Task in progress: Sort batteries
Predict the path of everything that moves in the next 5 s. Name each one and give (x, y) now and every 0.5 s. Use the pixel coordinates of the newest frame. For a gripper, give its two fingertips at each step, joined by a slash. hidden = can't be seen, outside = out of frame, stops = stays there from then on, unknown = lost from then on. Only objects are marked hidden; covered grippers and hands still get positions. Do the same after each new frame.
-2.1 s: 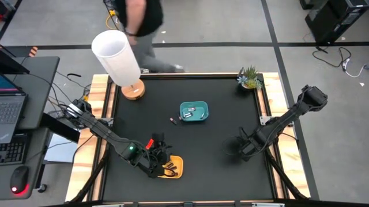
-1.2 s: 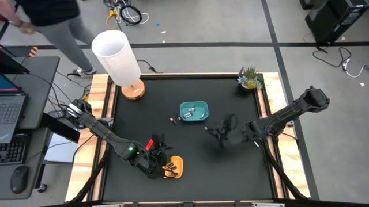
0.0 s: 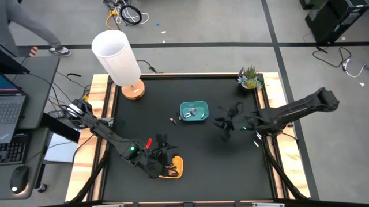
left gripper: (178, 154)/(172, 167) (172, 149)/(168, 164) (167, 139)/(164, 154) (167, 122)/(164, 135) (173, 115)/(171, 125) (174, 117)/(173, 124) (174, 118)/(173, 122) (175, 116)/(174, 121) (173, 132)/(172, 136) (171, 151)/(169, 155) (169, 157)/(166, 163)
right gripper: (213, 124)/(214, 118) (219, 136)/(220, 130) (216, 142)/(216, 135) (207, 141)/(204, 134) (207, 143)/(204, 136) (208, 143)/(205, 135) (209, 142)/(206, 135) (209, 142)/(206, 134) (209, 141)/(206, 134) (208, 140)/(205, 134) (211, 140)/(209, 133)

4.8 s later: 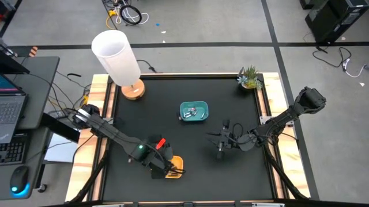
silver battery: hidden hidden hidden (256, 144) hidden hidden hidden hidden hidden hidden (224, 144)
left gripper: (170, 163)/(167, 167) (167, 149)/(165, 157) (165, 135)/(162, 147) (163, 122)/(160, 136) (165, 113)/(163, 123) (165, 114)/(164, 122) (165, 116)/(164, 124) stops
right gripper: (208, 140)/(205, 133) (216, 140)/(214, 132) (223, 140)/(222, 131) (232, 140)/(231, 131) (241, 142)/(241, 132) (242, 146)/(241, 137) (254, 147)/(254, 139) (251, 147)/(251, 141) (248, 147)/(248, 142) (238, 148)/(239, 144) (219, 147)/(220, 143)

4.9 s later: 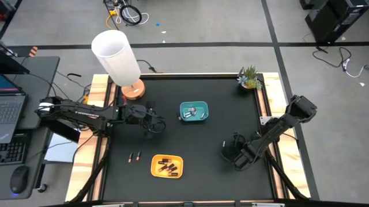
silver battery: (224, 144) hidden hidden hidden hidden hidden hidden hidden (190, 115) (190, 117) (196, 119)
left gripper: (164, 118)/(163, 125) (164, 118)/(163, 125) (164, 118)/(162, 126) (164, 118)/(162, 126) (164, 118)/(162, 126) (164, 118)/(162, 126) (165, 116)/(163, 124) (158, 126)/(154, 135) (150, 136)/(145, 147) (144, 152)/(137, 160) (142, 152)/(135, 159)
right gripper: (223, 147)/(224, 143) (201, 148)/(202, 144) (202, 145)/(203, 141) (203, 142)/(204, 139) (203, 142)/(204, 139) (204, 142)/(204, 139) (187, 121)/(188, 118) (187, 119)/(188, 115) (187, 117)/(189, 112) (187, 121)/(188, 114) (195, 129)/(192, 122)

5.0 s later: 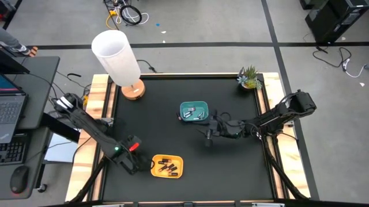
left gripper: (142, 152)/(135, 159) (142, 153)/(135, 159) (141, 154)/(136, 158) (141, 155)/(136, 158) (157, 159)/(154, 163) (165, 158)/(160, 166) (168, 155)/(163, 169) (166, 151)/(160, 166) (162, 131)/(158, 147) (161, 114)/(159, 128) (164, 109)/(161, 123)
right gripper: (195, 129)/(192, 122) (196, 129)/(194, 123) (196, 129)/(194, 124) (196, 129)/(194, 124) (196, 129)/(195, 124) (199, 133)/(197, 127) (203, 139)/(201, 131) (192, 136)/(188, 129) (178, 122)/(178, 116) (174, 119)/(175, 113) (178, 119)/(178, 112)

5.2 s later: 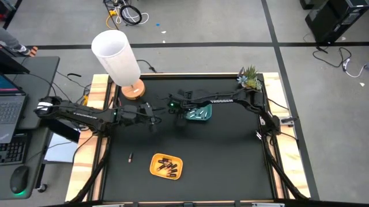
black and copper battery: hidden hidden hidden hidden hidden hidden hidden hidden (168, 164) (172, 168) (175, 169)
left gripper: (165, 108)/(161, 121) (161, 113)/(157, 128) (153, 136)/(147, 146) (152, 141)/(146, 149) (151, 145)/(146, 151) (151, 145)/(146, 151) (151, 144)/(146, 151) (152, 143)/(147, 152) (154, 143)/(148, 153) stops
right gripper: (179, 119)/(179, 112) (178, 120)/(178, 112) (179, 119)/(179, 113) (180, 118)/(180, 114) (180, 118)/(180, 114) (179, 114)/(179, 110) (179, 115)/(179, 111) (176, 134)/(175, 130) (170, 161)/(168, 156) (183, 162)/(179, 156) (205, 153)/(202, 148)

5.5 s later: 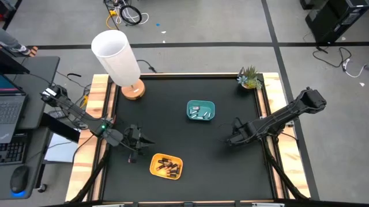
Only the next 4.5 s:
right gripper: (227, 144)/(226, 139) (214, 140)/(213, 135) (212, 134)/(212, 129) (214, 135)/(214, 130) (214, 136)/(214, 132) (214, 139)/(213, 134) (214, 140)/(213, 136) (214, 141)/(214, 137) (213, 142)/(212, 138) (215, 137)/(214, 133)

